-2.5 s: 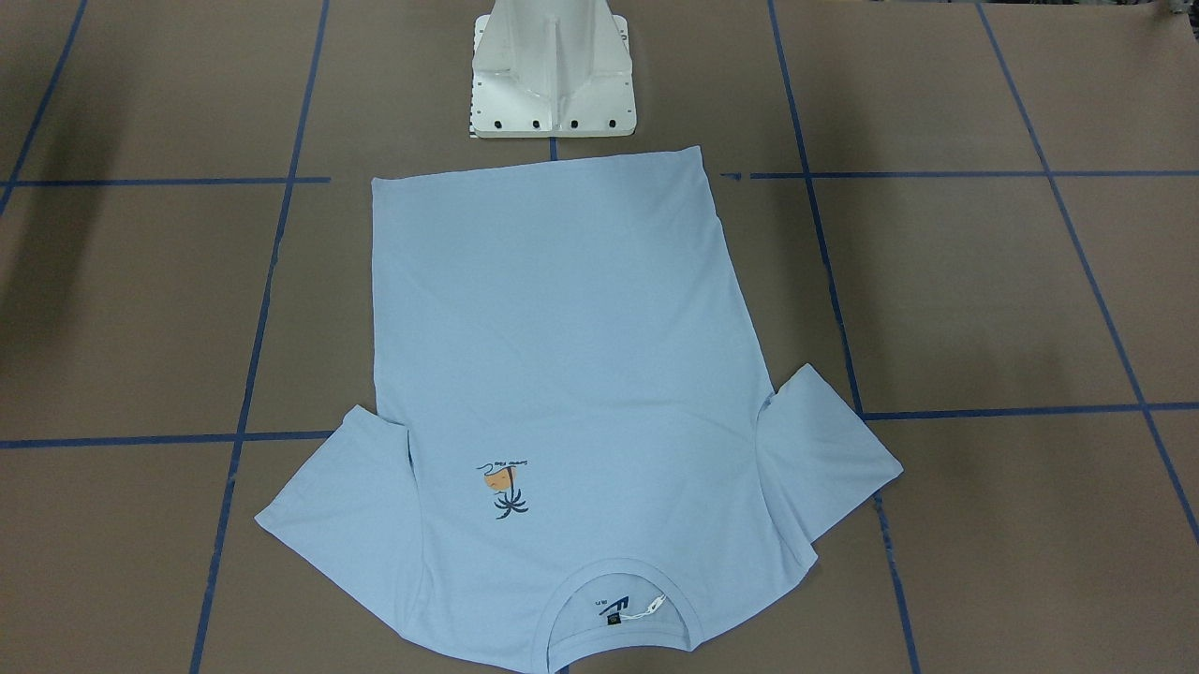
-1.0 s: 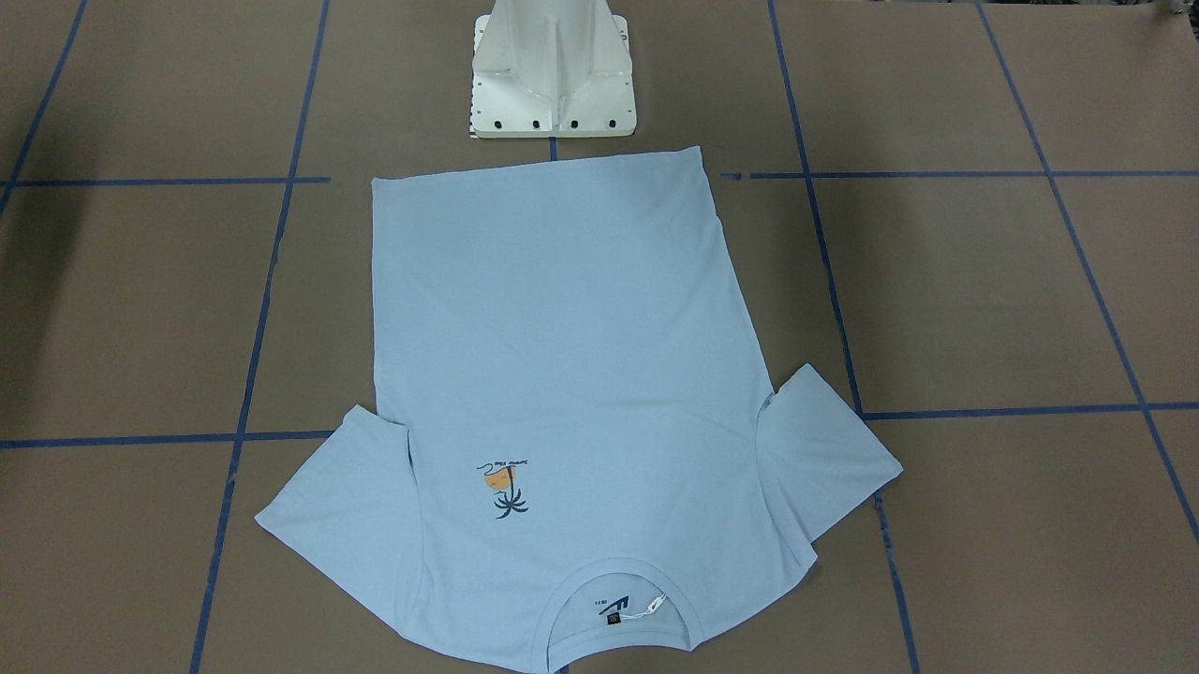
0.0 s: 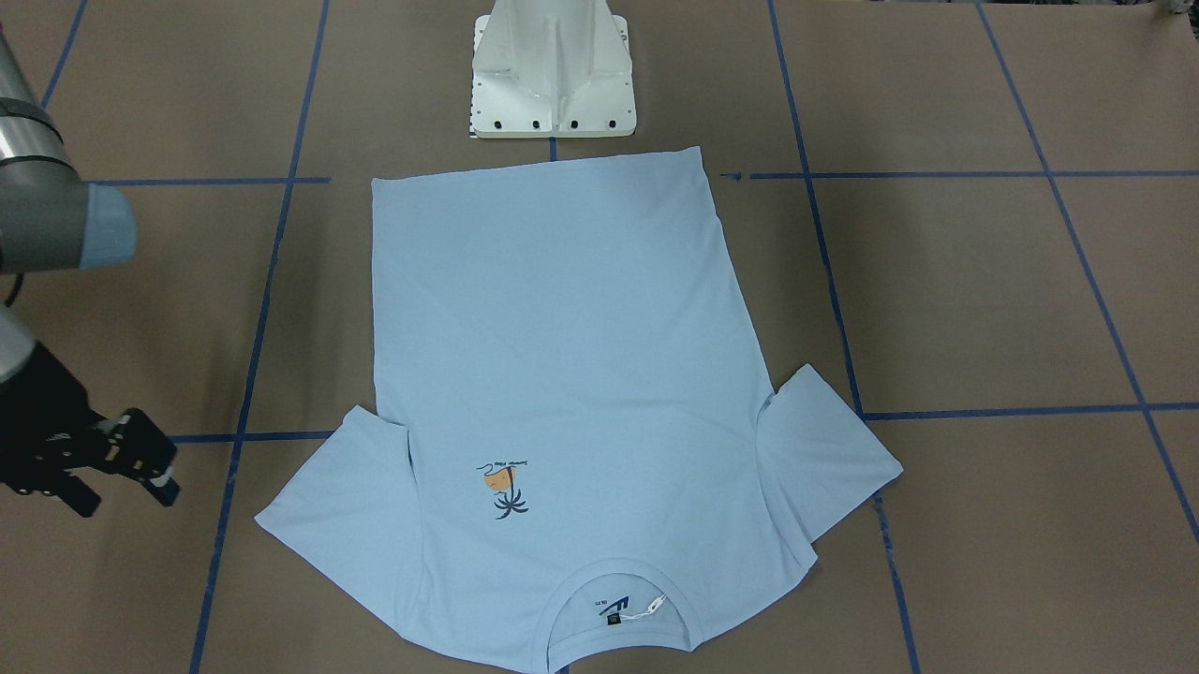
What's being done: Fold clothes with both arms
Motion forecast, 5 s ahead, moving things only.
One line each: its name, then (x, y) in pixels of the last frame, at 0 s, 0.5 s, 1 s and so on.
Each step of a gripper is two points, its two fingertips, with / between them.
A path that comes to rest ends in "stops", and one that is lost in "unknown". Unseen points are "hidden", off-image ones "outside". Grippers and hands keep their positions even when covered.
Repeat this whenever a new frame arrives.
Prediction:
robot's left gripper: outside outside outside outside outside outside outside outside outside outside (1105, 392)/(1035, 368)
robot's right gripper: (165, 497)/(87, 509) (281, 517)/(221, 524) (293, 515)/(244, 520) (287, 520)/(244, 524) (273, 523)/(263, 524) (291, 523)/(290, 523) (399, 484)/(399, 484) (473, 461)/(472, 461) (508, 456)/(476, 454) (492, 482)/(409, 483) (332, 522)/(234, 537)

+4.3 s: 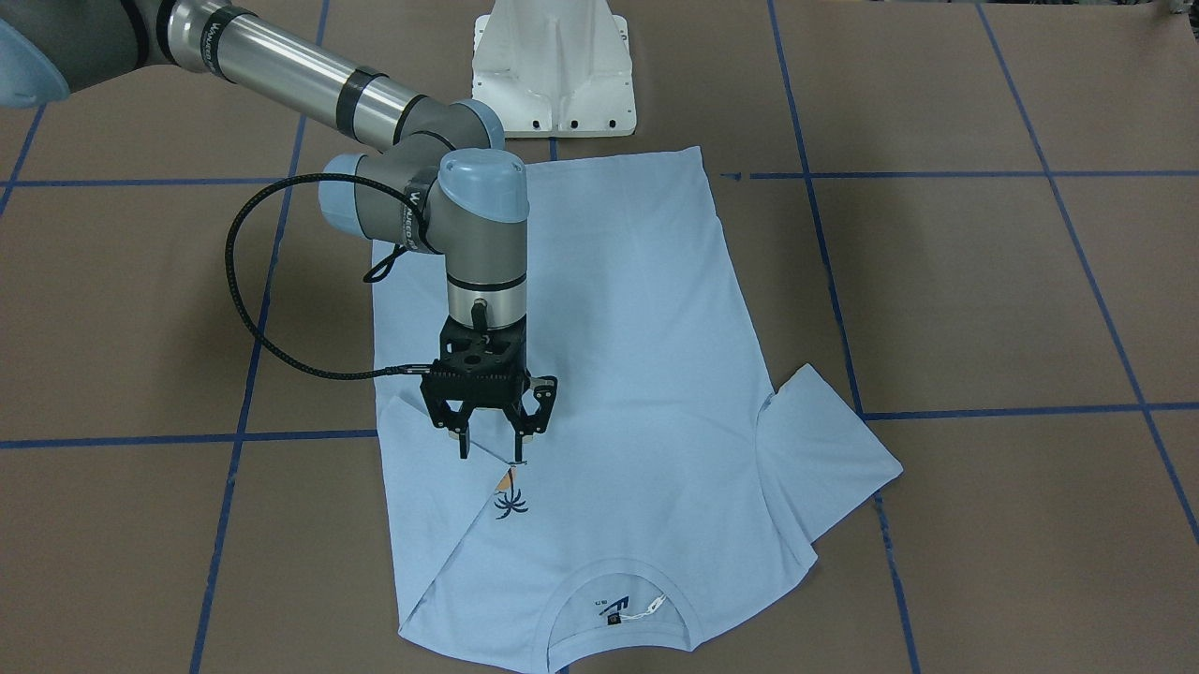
robot's left gripper: outside (1197, 354)/(1113, 319) (997, 429)/(950, 418) (914, 477)/(874, 473) (908, 479)/(870, 478) (904, 478)/(868, 476) (890, 479)/(875, 478) (857, 474)/(855, 474) (730, 456)/(729, 456) (699, 466)/(698, 466) (720, 441)/(674, 443)
robot's right gripper: (516, 465)/(452, 463) (423, 509)/(331, 516) (242, 520)/(139, 542) (207, 515)/(102, 539) (205, 514)/(101, 538) (205, 514)/(100, 538) (204, 514)/(100, 538) (205, 514)/(101, 537) (209, 513)/(105, 536) (217, 510)/(115, 533) (273, 473)/(181, 493)

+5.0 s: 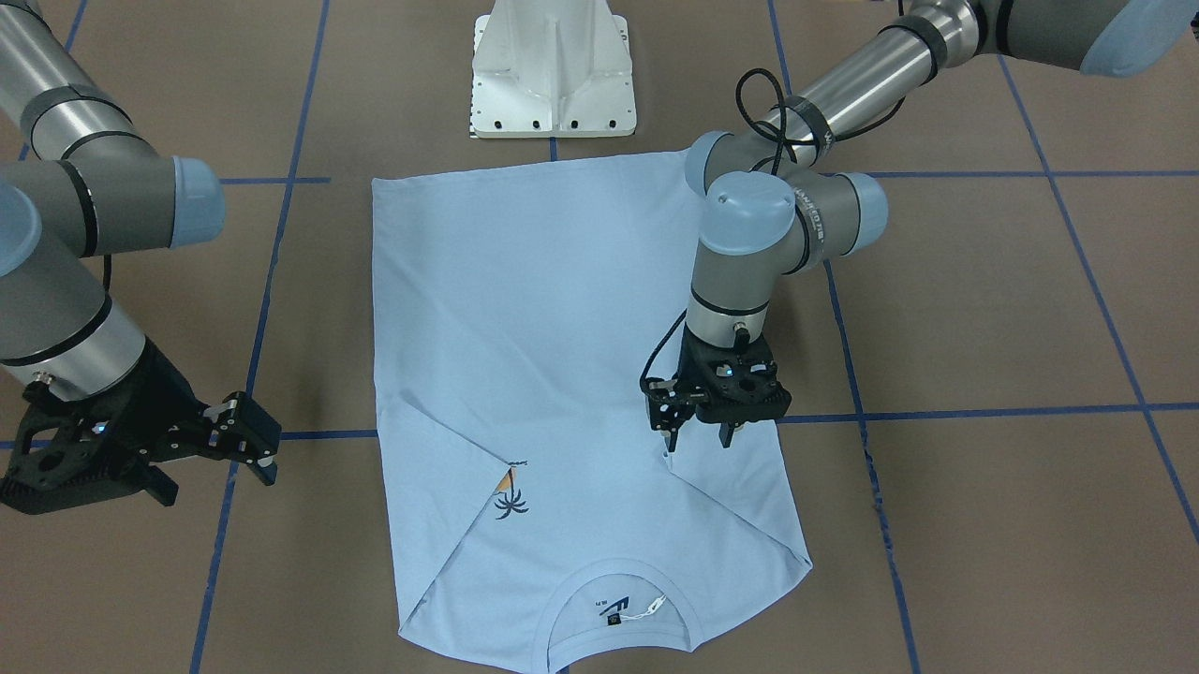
robot's left gripper: (718, 446)/(675, 449) (727, 348)/(659, 339) (717, 237)/(656, 224) (700, 160)/(655, 158) (706, 155)/(670, 157) (701, 158)/(674, 160) (691, 159)/(680, 159) (682, 156)/(681, 156) (675, 157)/(674, 157) stops
robot's right gripper: (267, 480)/(173, 501) (331, 347)/(258, 356) (354, 210)/(298, 210) (383, 178)/(333, 179) (385, 176)/(335, 177) (385, 177)/(334, 178) (385, 177)/(334, 178) (380, 180)/(335, 180) (361, 182)/(328, 179) (368, 186)/(333, 183) (390, 197)/(357, 193)

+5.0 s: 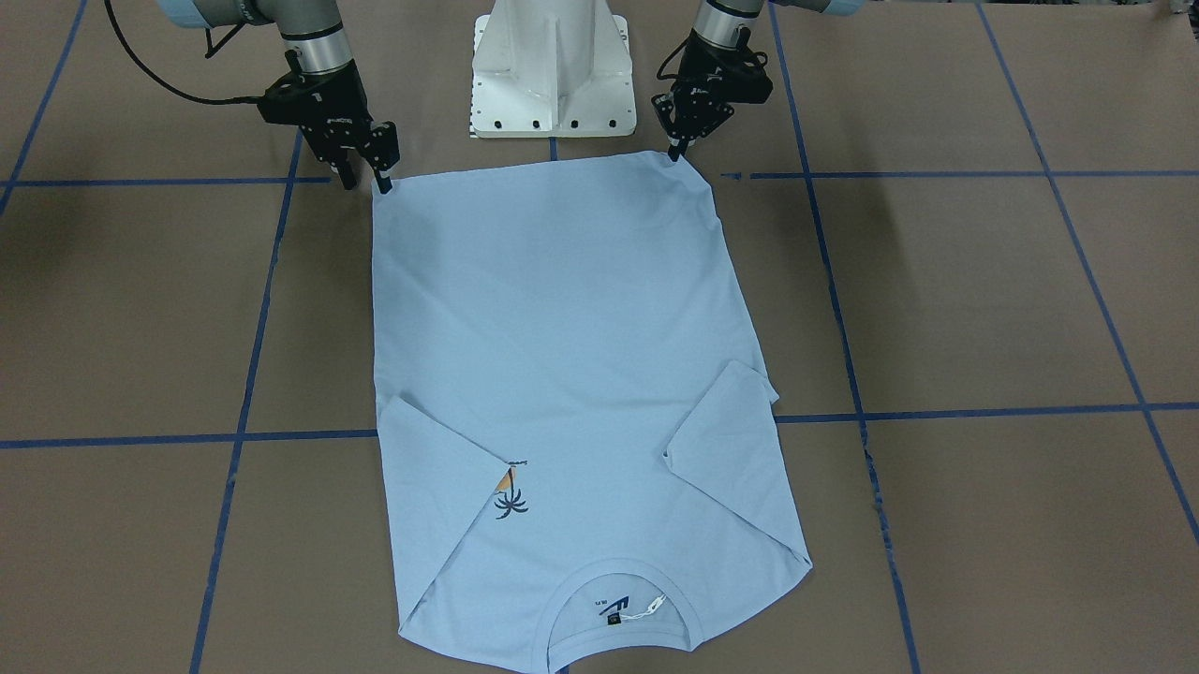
light blue T-shirt: (571, 416) (571, 416) (571, 416) (571, 416) (565, 393) (550, 337) (539, 304) (544, 349) (549, 394) (552, 409) (555, 412)
robot's left gripper: (673, 162)/(672, 162) (673, 162)/(672, 162) (674, 162)/(673, 162) (673, 162)/(672, 162) (670, 155)/(669, 155) (663, 82)/(662, 82) (682, 20)/(681, 20) (703, 149)/(701, 148) (753, 279)/(751, 279) (759, 407)/(758, 407) (765, 461)/(763, 461)
robot's right gripper: (390, 196)/(356, 192) (389, 199)/(360, 195) (388, 197)/(369, 195) (389, 194)/(374, 193) (377, 186)/(376, 186) (358, 96)/(357, 96) (329, 70)/(327, 70) (299, 178)/(298, 178) (297, 319)/(295, 319) (323, 452)/(322, 452) (343, 498)/(342, 497)

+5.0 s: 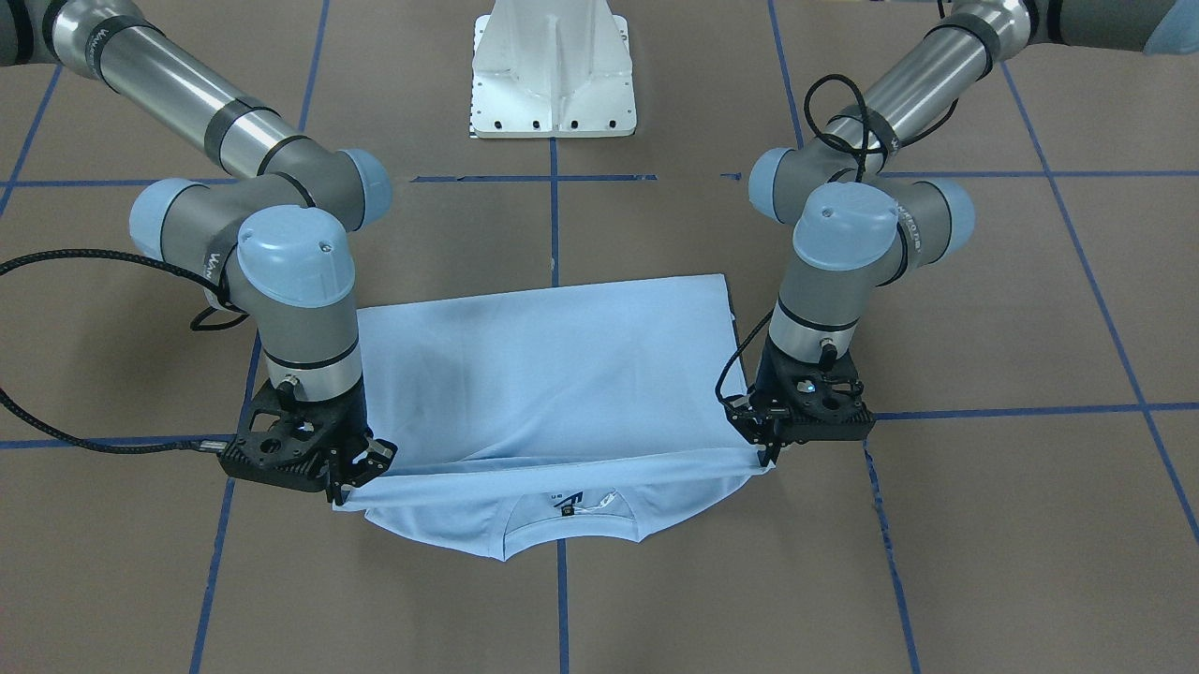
light blue T-shirt: (555, 412) (555, 412) (555, 412) (555, 412) (555, 412) (555, 412) (565, 415) (579, 419) (601, 431) (646, 466) (675, 489)
robot's left gripper: (766, 461)/(764, 461) (751, 455)/(750, 455) (754, 449)/(743, 448) (777, 376)/(713, 363) (760, 305)/(704, 292) (733, 294)/(702, 287) (720, 288)/(697, 283) (715, 282)/(714, 282) (816, 372)/(815, 372) (890, 543)/(889, 543) (892, 588)/(880, 586)
robot's right gripper: (342, 498)/(340, 498) (360, 489)/(359, 488) (368, 488)/(350, 486) (377, 486)/(307, 481) (384, 485)/(301, 480) (384, 485)/(302, 480) (383, 485)/(301, 480) (381, 485)/(299, 480) (381, 485)/(299, 480) (386, 482)/(304, 477) (416, 470)/(340, 461)

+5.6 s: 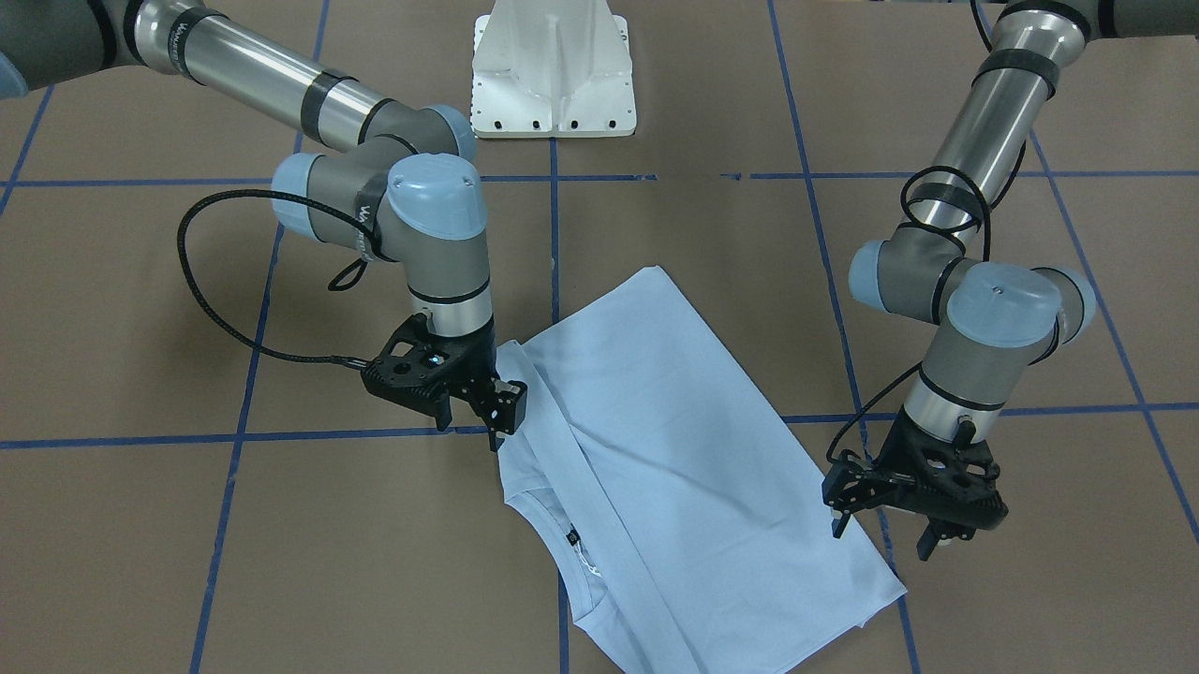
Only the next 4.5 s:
light blue T-shirt: (676, 489) (676, 489) (676, 489) (676, 489) (676, 489) (659, 475) (620, 436) (581, 395) stops
robot's right gripper: (505, 444)/(457, 425) (513, 436)/(475, 422) (516, 433)/(481, 420) (514, 431)/(486, 422) (502, 427)/(502, 427) (498, 394)/(498, 394) (472, 281)/(472, 281) (476, 248)/(447, 246) (507, 214)/(451, 218) (512, 208)/(468, 216)

